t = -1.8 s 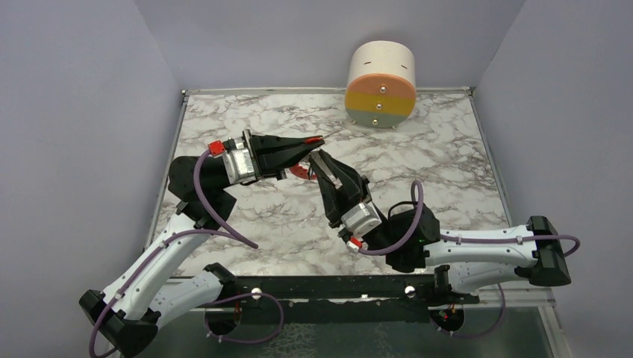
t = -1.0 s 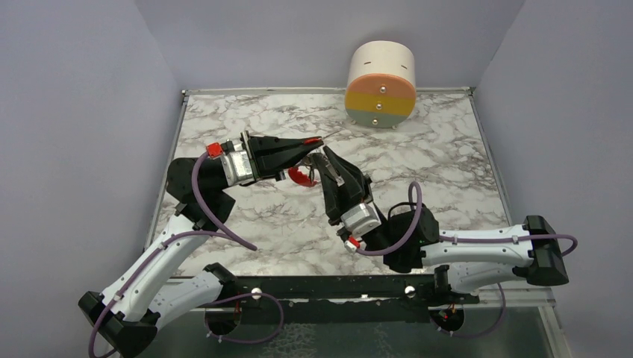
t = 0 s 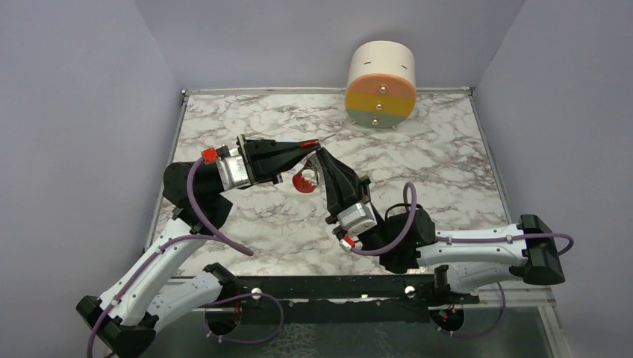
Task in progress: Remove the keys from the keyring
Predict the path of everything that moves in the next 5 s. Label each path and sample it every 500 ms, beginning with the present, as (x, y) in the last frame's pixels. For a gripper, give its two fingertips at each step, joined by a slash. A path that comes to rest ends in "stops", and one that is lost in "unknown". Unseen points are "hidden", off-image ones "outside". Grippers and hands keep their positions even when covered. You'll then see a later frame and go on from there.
metal keyring holder with red grip: (309, 174) (316, 176) (316, 174) (314, 174) (314, 175) (312, 181) (309, 187) (307, 189) (303, 191) (299, 191) (295, 187)
key with red tag: (316, 141) (316, 139) (314, 137) (312, 140) (308, 145) (299, 154) (290, 160) (289, 158) (288, 156) (288, 153) (289, 149)
robot's left gripper: (319, 142)/(319, 142) (318, 138)/(318, 138) (316, 135)/(316, 135) (312, 139)/(313, 140) (312, 142)/(312, 142) (303, 152)/(303, 152) (295, 159)/(296, 160) (296, 155)/(297, 157) (291, 156)/(292, 158) (293, 154)/(293, 155) (290, 149)/(291, 150)
robot's right gripper: (318, 150)/(319, 149) (318, 150)/(320, 149) (322, 152)/(324, 151) (324, 152)/(326, 151) (325, 152)/(327, 151) (320, 156)/(321, 155) (313, 159)/(315, 159) (312, 161)/(314, 160) (316, 159)/(318, 158) (306, 138)/(310, 133) (319, 179)/(347, 153)

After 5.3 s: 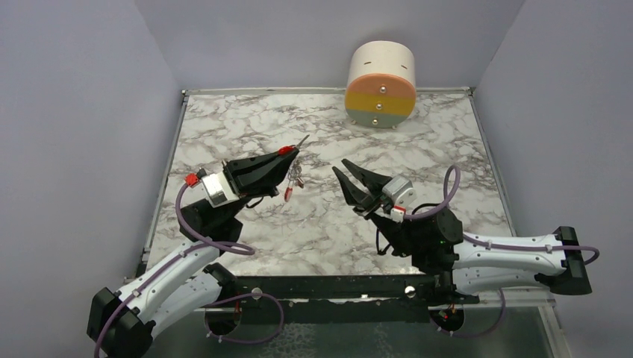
robot's right gripper: (334, 165)/(341, 159) (314, 171)/(330, 156) (296, 172)/(311, 154) (290, 174)/(305, 157) (295, 162)/(307, 151) (293, 159)/(301, 151) (294, 157)/(295, 155) (302, 154)/(303, 153) (311, 156)/(312, 155) (322, 152)/(323, 150) (296, 160)/(306, 150)

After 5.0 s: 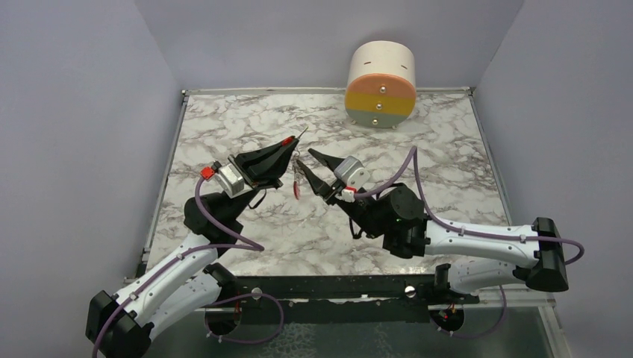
metal keyring holder with red grip: (297, 178) (308, 179) (289, 172) (288, 173) (290, 173) (296, 174) (298, 173) (301, 170) (301, 168) (306, 168) (307, 167)
key with red tag: (293, 138) (296, 140) (296, 141) (295, 142) (296, 142) (297, 142) (297, 142) (298, 143) (303, 147) (306, 147) (309, 147)
robot's left gripper: (295, 136)/(296, 137) (298, 139)/(299, 140) (299, 140)/(300, 141) (298, 141)/(299, 142) (299, 141)/(300, 142) (299, 141)/(300, 142) (299, 141)/(300, 142) (300, 141)/(300, 142) (298, 139)/(299, 142) (291, 134)/(296, 139) (296, 120)/(307, 135)
robot's right gripper: (298, 159)/(307, 149) (300, 158)/(315, 144) (300, 155)/(316, 142) (300, 151)/(317, 139) (301, 149)/(316, 139) (299, 148)/(310, 140) (297, 145)/(305, 140) (303, 140)/(304, 139) (303, 141)/(304, 140) (309, 142)/(311, 141) (312, 141)/(313, 140)

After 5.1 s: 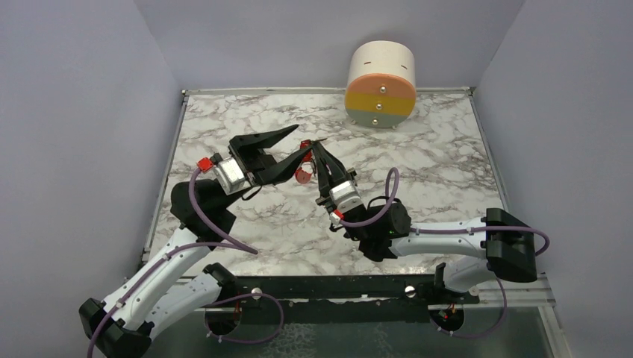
metal keyring holder with red grip: (308, 167) (311, 167) (313, 168) (314, 168) (314, 168) (314, 169) (315, 168) (319, 164) (326, 167) (324, 168) (321, 159)
key with red tag: (310, 147) (313, 146) (314, 146) (316, 147) (316, 146) (316, 146) (317, 148) (318, 145) (310, 143) (292, 132) (296, 134)
robot's left gripper: (299, 125)/(311, 143) (305, 136)/(316, 154) (307, 136)/(316, 152) (306, 136)/(314, 150) (311, 138)/(319, 153) (313, 138)/(320, 151) (317, 139)/(321, 147) (319, 142)/(320, 143) (309, 142)/(309, 143) (283, 132)/(284, 133) (304, 134)/(305, 134)
robot's right gripper: (311, 141)/(313, 140) (315, 141)/(317, 140) (316, 142)/(318, 141) (317, 141)/(319, 141) (319, 141)/(320, 141) (317, 142)/(319, 141) (320, 142)/(321, 141) (321, 142)/(323, 141) (326, 145)/(327, 144) stops

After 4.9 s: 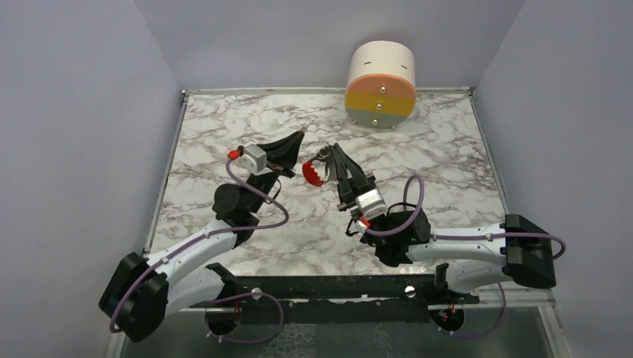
metal keyring holder with red grip: (318, 167) (327, 135) (331, 128) (329, 147) (324, 155) (317, 156) (311, 156) stops
key with red tag: (300, 133) (286, 134) (281, 132) (280, 142) (279, 153) (278, 164) (277, 175) stops
robot's left gripper: (301, 131)/(302, 131) (288, 131)/(289, 131) (282, 129)/(282, 129) (285, 143)/(285, 143) (275, 155)/(276, 155) (272, 160)/(275, 160) (267, 155)/(271, 155) (259, 140)/(263, 140) (259, 142)/(264, 142) stops
robot's right gripper: (332, 145)/(333, 144) (339, 114)/(340, 114) (337, 107)/(339, 106) (337, 133)/(337, 132) (328, 144)/(329, 144) (324, 148)/(324, 147) (330, 148)/(337, 143) (340, 124)/(353, 117) (366, 132)/(381, 128) (374, 131)/(392, 129) (377, 131)/(395, 130)

